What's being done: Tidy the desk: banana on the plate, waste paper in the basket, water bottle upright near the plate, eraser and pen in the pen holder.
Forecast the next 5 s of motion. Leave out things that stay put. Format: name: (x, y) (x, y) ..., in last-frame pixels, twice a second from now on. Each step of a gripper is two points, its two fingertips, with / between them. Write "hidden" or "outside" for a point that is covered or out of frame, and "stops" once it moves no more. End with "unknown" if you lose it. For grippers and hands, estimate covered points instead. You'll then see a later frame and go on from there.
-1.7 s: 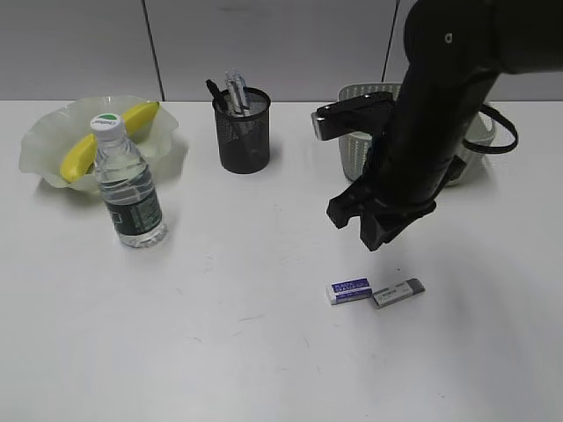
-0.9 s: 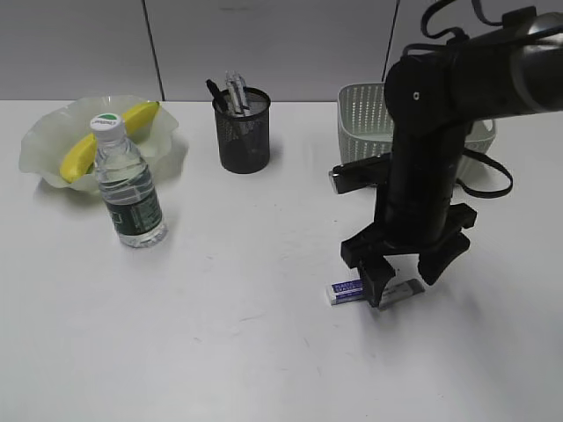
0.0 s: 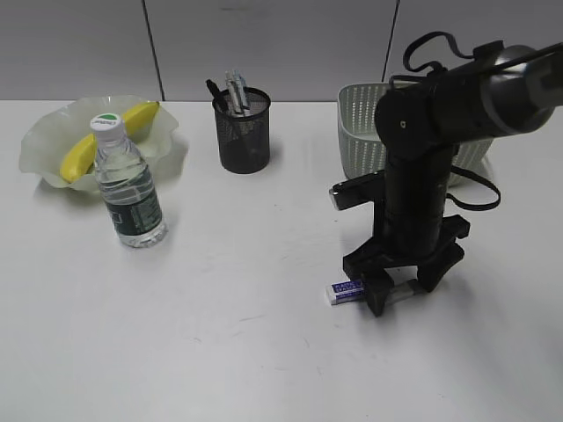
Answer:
grey and white eraser: (398, 293) (401, 279) (400, 275) (396, 278) (394, 280) (394, 280) (395, 279) (394, 275) (391, 266) (354, 209) (298, 78)
robot's right gripper: (377, 308)/(424, 289) (380, 297)/(418, 283) (394, 245)/(396, 244) (394, 266)/(422, 232) (392, 272)/(405, 237) (391, 297)/(402, 264) (397, 288)/(404, 266) (391, 282)/(397, 266) (387, 282)/(392, 272) (359, 218)/(365, 209) (287, 85)/(297, 78)

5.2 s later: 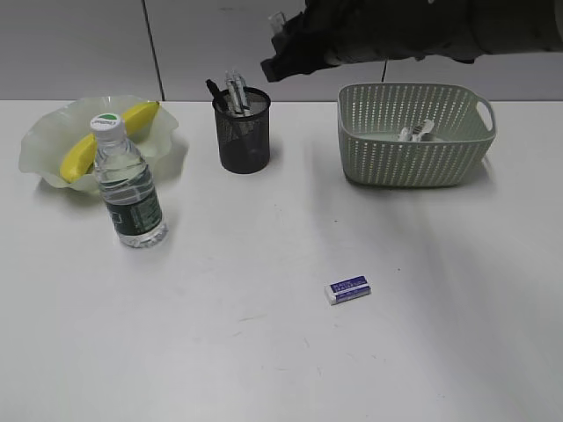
grey and white eraser: (282, 34) (250, 33) (243, 82) (241, 104) hidden hidden hidden hidden hidden hidden hidden
robot's left gripper: outside outside outside outside outside outside outside outside (188, 162)/(204, 176) (324, 191)/(343, 219) (336, 243)/(354, 270)
robot's right gripper: (282, 48)/(293, 42) (249, 44)/(260, 39) (240, 90)/(259, 82) (228, 61)/(254, 51) (323, 70)/(354, 58) (433, 142)/(470, 124) outside outside stops

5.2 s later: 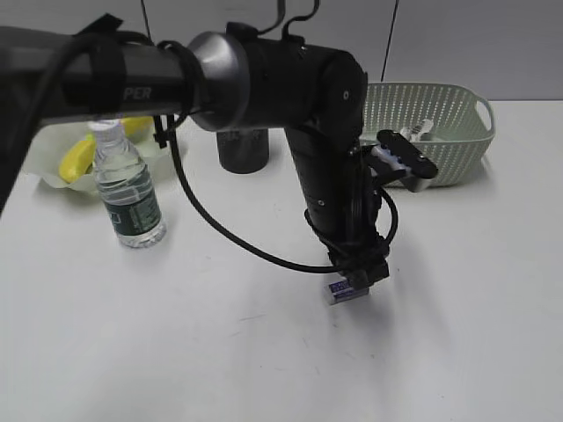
blue and white eraser: (347, 290) hidden hidden hidden hidden hidden (249, 111) (248, 115) stops
robot's left gripper: (345, 254)/(364, 282) (341, 278)/(359, 305) (347, 270)/(354, 282) (315, 93)/(326, 101) (251, 50)/(263, 55) (243, 82)/(254, 86) (241, 83)/(257, 88) (234, 62)/(254, 68) (153, 34)/(174, 45) outside outside

